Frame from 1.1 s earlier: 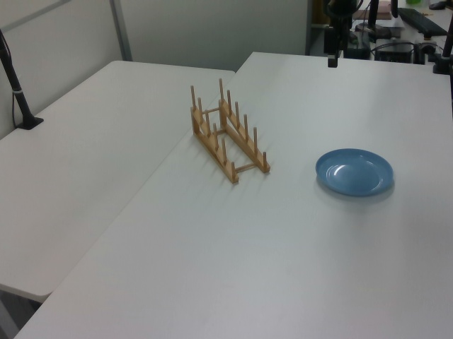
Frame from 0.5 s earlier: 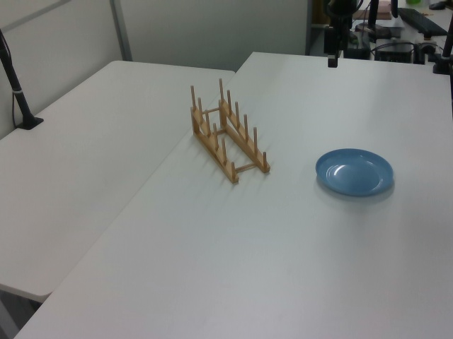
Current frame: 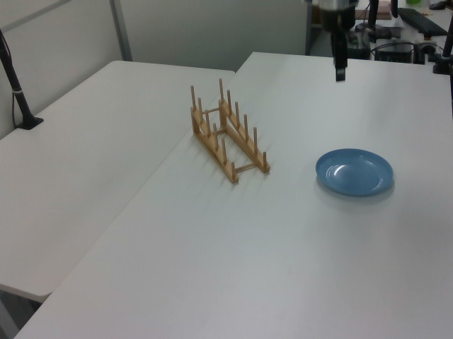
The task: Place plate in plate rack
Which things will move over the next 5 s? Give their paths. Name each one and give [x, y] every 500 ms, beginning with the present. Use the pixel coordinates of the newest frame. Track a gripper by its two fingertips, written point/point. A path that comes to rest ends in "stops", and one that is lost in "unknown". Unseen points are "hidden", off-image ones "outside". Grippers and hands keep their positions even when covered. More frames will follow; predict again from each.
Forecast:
blue plate: [355, 172] [355, 172] [355, 172] [351, 162] [325, 133] [275, 88] [240, 59] [229, 63] [224, 82] [225, 90] [231, 104]
gripper: [338, 66]/[340, 81] [340, 124]/[350, 135] [341, 147]/[348, 153] [340, 147]/[341, 148] [316, 104]/[317, 104] [281, 59]/[281, 60] [260, 34]/[259, 34] [257, 46]/[256, 47] [248, 60]/[247, 61] [248, 63]/[247, 64] [249, 73]/[246, 78]

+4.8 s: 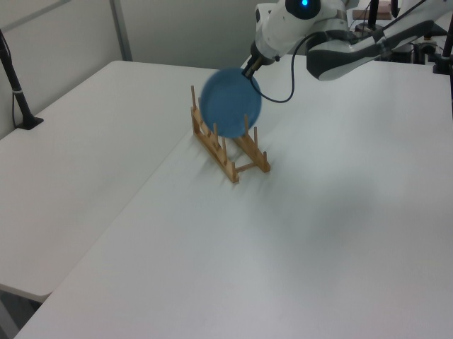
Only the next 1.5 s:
gripper: [249, 71]/[247, 74] [251, 70]/[243, 81] [257, 71]/[239, 87] [292, 81]/[273, 96]

